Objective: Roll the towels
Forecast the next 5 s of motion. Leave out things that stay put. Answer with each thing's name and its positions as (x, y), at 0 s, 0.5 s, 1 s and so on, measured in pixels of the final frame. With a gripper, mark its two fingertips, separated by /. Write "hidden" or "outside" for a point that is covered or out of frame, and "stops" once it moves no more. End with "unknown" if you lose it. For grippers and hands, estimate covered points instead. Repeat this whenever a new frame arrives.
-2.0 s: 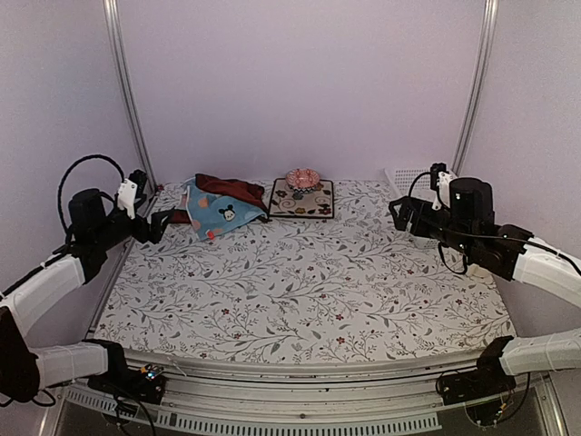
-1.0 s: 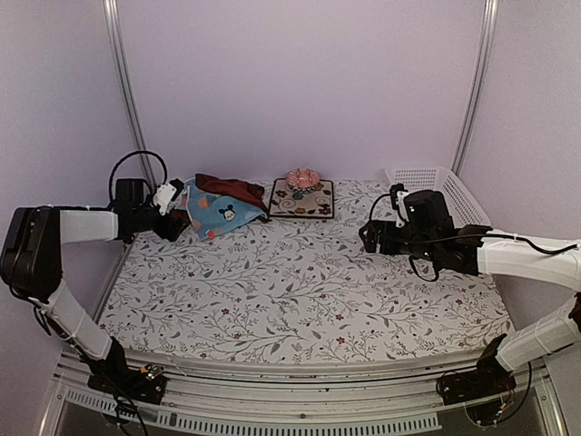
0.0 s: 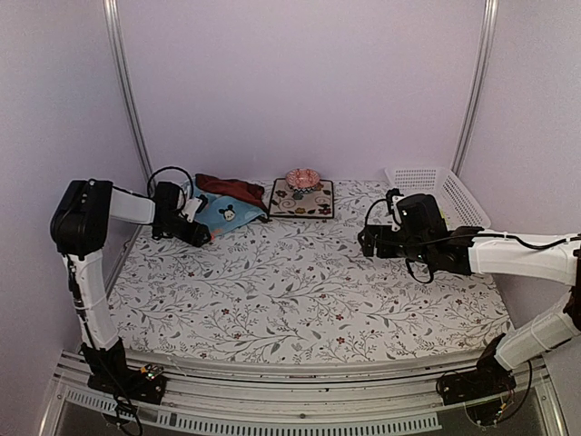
blue polka-dot towel: (221, 211) (221, 211) (221, 211) (221, 211) (221, 211) (221, 211) (221, 211) (221, 211) (217, 195) (202, 164) (215, 191)
robot's left gripper: (194, 231)/(210, 239) (198, 231)/(208, 235) (197, 232)/(210, 238) (198, 234)/(206, 238) (203, 232)/(203, 232) (198, 216)/(210, 228) (194, 228)/(203, 244) (199, 225)/(205, 237) (204, 205)/(204, 205) (194, 102)/(194, 103) (207, 111)/(207, 112)
robot's right gripper: (359, 237)/(392, 237) (359, 237)/(392, 237) (359, 237)/(392, 236) (359, 237)/(391, 236) (360, 236)/(393, 235) (360, 236)/(393, 235) (359, 237)/(392, 235) (358, 239)/(391, 237) (356, 244)/(389, 241) (347, 244)/(379, 238) (275, 225)/(306, 202)

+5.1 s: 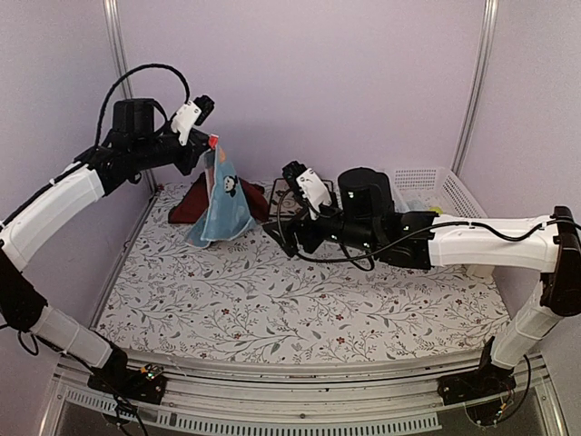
blue polka-dot towel: (222, 205) (228, 219) (234, 233) (240, 248) (243, 249) (255, 245) (277, 250) (301, 259) (308, 262) stops
robot's left gripper: (214, 141)/(214, 141) (244, 207)/(244, 207) (256, 220)/(256, 221) (261, 224)/(261, 224) (266, 228)/(266, 228) (257, 210)/(269, 243) (211, 211)/(226, 246) (223, 249)/(222, 280) (222, 262)/(217, 288) (227, 262)/(221, 281) (237, 266)/(228, 285)
robot's right gripper: (264, 228)/(294, 201) (251, 247)/(285, 217) (249, 248)/(278, 226) (260, 237)/(271, 230) (266, 234)/(275, 228) (291, 230)/(292, 230) (367, 217)/(368, 217) (391, 234)/(392, 234) (391, 240)/(392, 240) (394, 238)/(394, 238) (399, 236)/(399, 236)

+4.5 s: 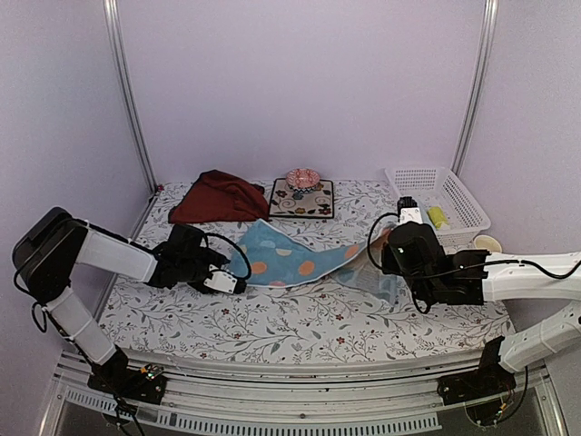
blue polka-dot towel: (310, 262) (312, 262) (315, 262) (318, 261) (316, 254) (304, 246) (294, 261) (291, 267) (289, 272) stops
robot's left gripper: (228, 262)/(221, 281) (238, 266)/(229, 285) (242, 273)/(237, 281) (238, 279)/(237, 280) (216, 212)/(216, 213) (186, 206)/(187, 206) (199, 232)/(199, 233) (201, 251)/(202, 252) (205, 254)/(205, 254) stops
robot's right gripper: (394, 238)/(395, 238) (399, 235)/(399, 235) (401, 235)/(401, 235) (398, 234)/(398, 234) (400, 221)/(401, 221) (404, 211)/(404, 211) (377, 234)/(378, 234) (364, 267)/(376, 265) (354, 272)/(372, 266) (340, 287)/(360, 267) (342, 285)/(353, 260)

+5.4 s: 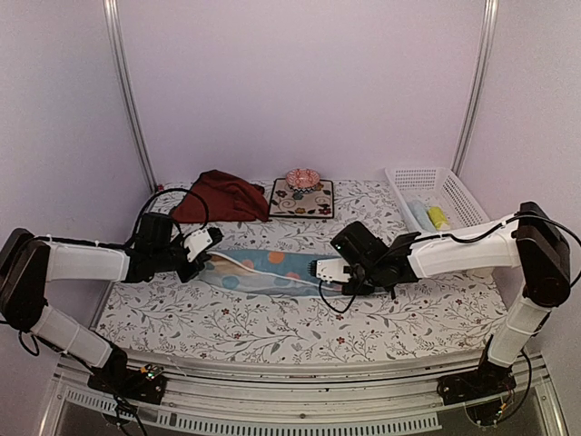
blue polka-dot towel: (289, 272) (287, 270) (283, 267) (285, 267) (285, 267) (285, 266) (285, 262) (292, 258) (301, 259) (307, 249) (310, 232)
robot's left gripper: (209, 256)/(209, 257) (210, 256)/(210, 256) (216, 225)/(217, 225) (222, 222)/(223, 222) (222, 223)/(222, 223) (220, 225)/(220, 226) (214, 209)/(214, 210) (186, 206)/(186, 206) (180, 224)/(181, 225) (215, 228)/(215, 228) (222, 215)/(222, 216)
robot's right gripper: (348, 282)/(349, 255) (360, 279)/(361, 253) (356, 287)/(361, 262) (357, 297)/(363, 273) (365, 298)/(372, 278) (368, 290)/(368, 290) (369, 257)/(370, 257) (398, 212)/(398, 211) (402, 202)/(403, 202) (396, 216)/(396, 216) (394, 194)/(394, 194)

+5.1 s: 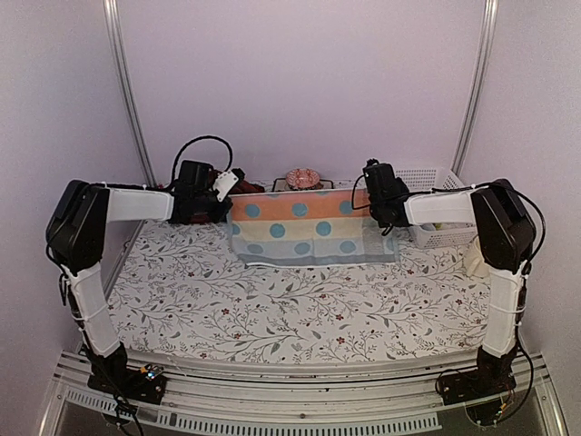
blue polka-dot towel: (311, 227) (304, 223) (296, 246) (290, 263) (295, 252) (296, 254) (297, 263) (298, 266) stops
robot's left gripper: (225, 200)/(226, 201) (212, 199)/(213, 199) (163, 215)/(163, 216) (183, 236)/(183, 237) (207, 221)/(208, 222) (206, 229)/(207, 230) (207, 243)/(207, 243) (207, 256)/(207, 257) (206, 269)/(206, 270) (206, 276)/(206, 276) (205, 279)/(205, 280)
robot's right gripper: (397, 189)/(397, 189) (397, 184)/(397, 184) (393, 200)/(394, 200) (391, 203)/(391, 203) (386, 209)/(387, 209) (385, 220)/(386, 219) (389, 237)/(389, 237) (393, 258)/(393, 258) (392, 269)/(392, 269) (392, 272)/(392, 272) (390, 277)/(391, 277)

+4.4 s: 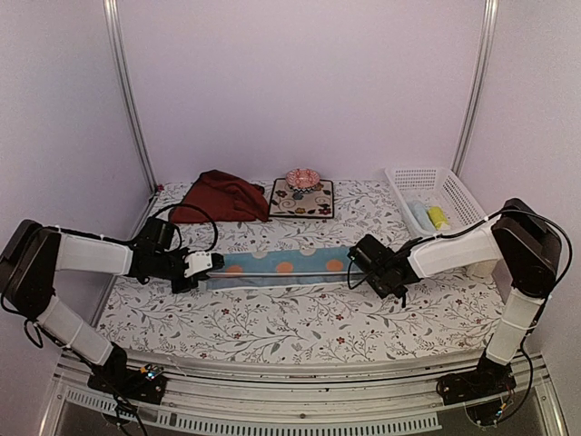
robot's left gripper: (206, 276)/(206, 276) (205, 279)/(205, 280) (204, 277)/(205, 281) (198, 269)/(200, 286) (193, 228)/(205, 259) (194, 240)/(207, 269) (191, 244)/(204, 273) (191, 230)/(208, 257) (187, 232)/(206, 257) (183, 228)/(203, 251) (180, 229)/(201, 252)
robot's right gripper: (392, 272)/(392, 272) (391, 276)/(391, 276) (391, 277)/(392, 277) (386, 284)/(402, 269) (376, 252)/(400, 244) (379, 256)/(402, 257) (382, 261)/(401, 265) (382, 259)/(393, 263) (378, 260)/(385, 263) (379, 264)/(380, 264) (390, 254)/(391, 254)

